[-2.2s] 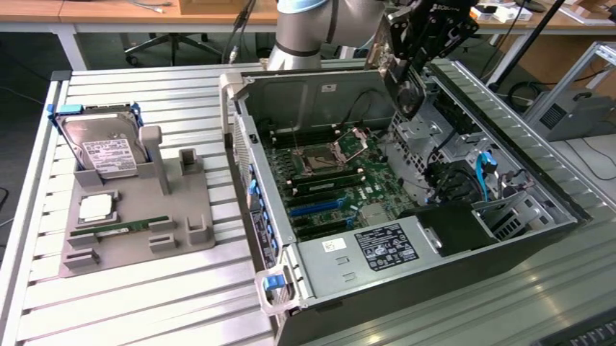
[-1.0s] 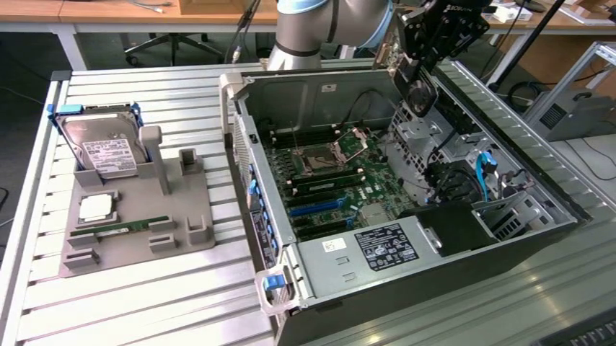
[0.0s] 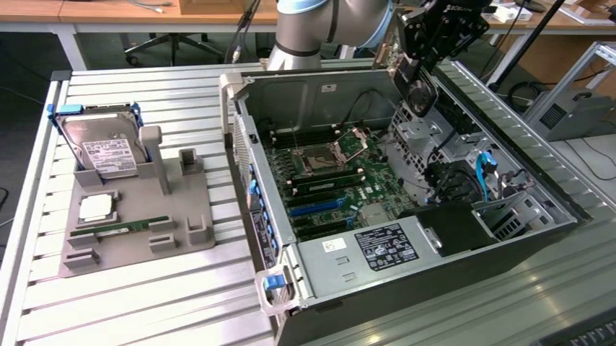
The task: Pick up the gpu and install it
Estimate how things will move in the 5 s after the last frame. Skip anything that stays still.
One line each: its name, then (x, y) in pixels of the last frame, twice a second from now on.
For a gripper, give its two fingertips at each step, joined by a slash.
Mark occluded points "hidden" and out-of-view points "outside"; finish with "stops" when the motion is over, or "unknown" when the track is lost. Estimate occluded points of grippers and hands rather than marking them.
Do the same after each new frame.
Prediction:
graphics card: (408, 74) (406, 75) (404, 76) (402, 78) (401, 80) (400, 82) (400, 84) (399, 86) stops
gripper: (422, 73)/(412, 73) (421, 73)/(411, 74) (420, 74)/(411, 76) (419, 74)/(411, 77) (419, 75)/(412, 78) (419, 77)/(413, 81) (420, 78)/(415, 83) (420, 79)/(417, 85) (421, 80)/(419, 86) stops

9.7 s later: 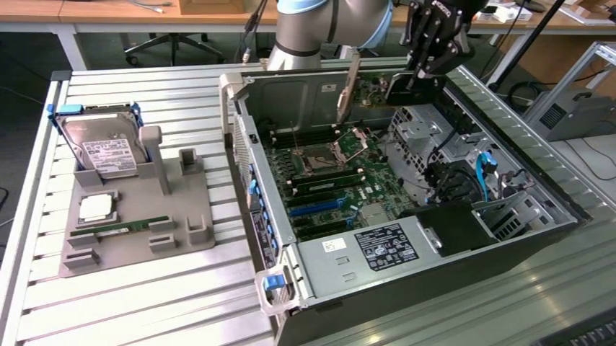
graphics card: (391, 89) (388, 89) (388, 89) (387, 89) (385, 90) (381, 90) (379, 91) (376, 92) (370, 93) (363, 95) (363, 97)
gripper: (409, 77)/(414, 84) (407, 77)/(412, 84) (406, 77)/(411, 85) (405, 77)/(411, 85) (403, 78)/(408, 85) (398, 78)/(403, 86) (396, 79)/(401, 87) (394, 79)/(399, 87) (387, 80)/(392, 88) (380, 81)/(385, 89) (378, 82)/(383, 89)

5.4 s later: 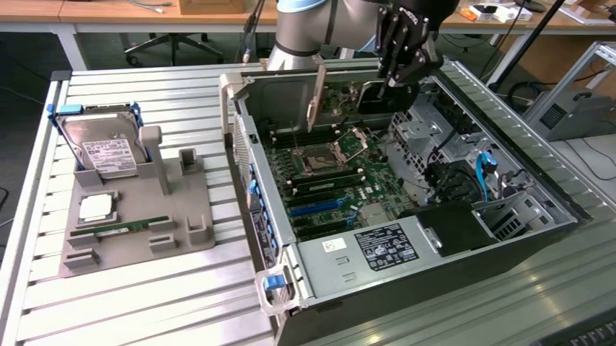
graphics card: (364, 99) (365, 102) (365, 104) (366, 107) (364, 111) (362, 117) (360, 123) (359, 126) (359, 130) (358, 134) (358, 137)
gripper: (380, 84)/(385, 92) (384, 90)/(389, 98) (385, 93)/(390, 101) (384, 93)/(389, 101) (383, 97)/(388, 105) (380, 103)/(385, 111) (378, 109)/(383, 117) (376, 113)/(381, 122) (374, 118)/(378, 127) stops

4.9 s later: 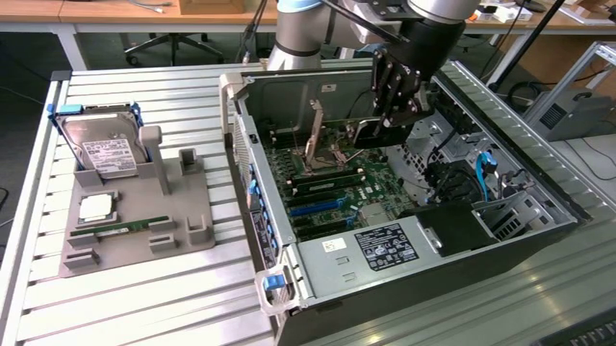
graphics card: (358, 136) (357, 140) (356, 143) (354, 145) (351, 147) (347, 149) (345, 152) (344, 155) stops
gripper: (376, 122)/(381, 130) (376, 124)/(380, 133) (373, 130)/(378, 138) (372, 132)/(377, 140) (369, 133)/(373, 141) (365, 135)/(369, 143) (364, 137)/(368, 145) (364, 139)/(368, 148) (362, 143)/(366, 152) stops

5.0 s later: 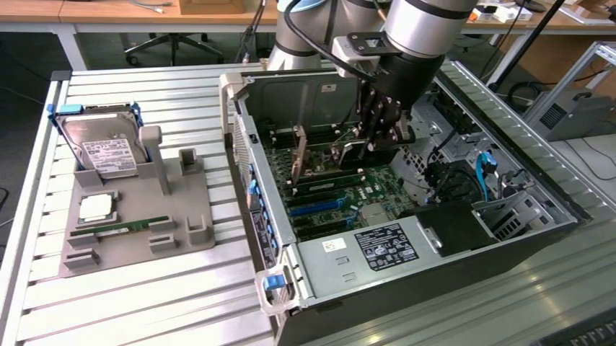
graphics card: (343, 159) (343, 161) (343, 165) (342, 168) (340, 171) (339, 173) stops
gripper: (362, 145)/(366, 154) (364, 148)/(368, 157) (363, 150)/(367, 159) (360, 156)/(364, 165) (358, 160)/(362, 169) (356, 160)/(360, 169) (354, 161)/(358, 170) stops

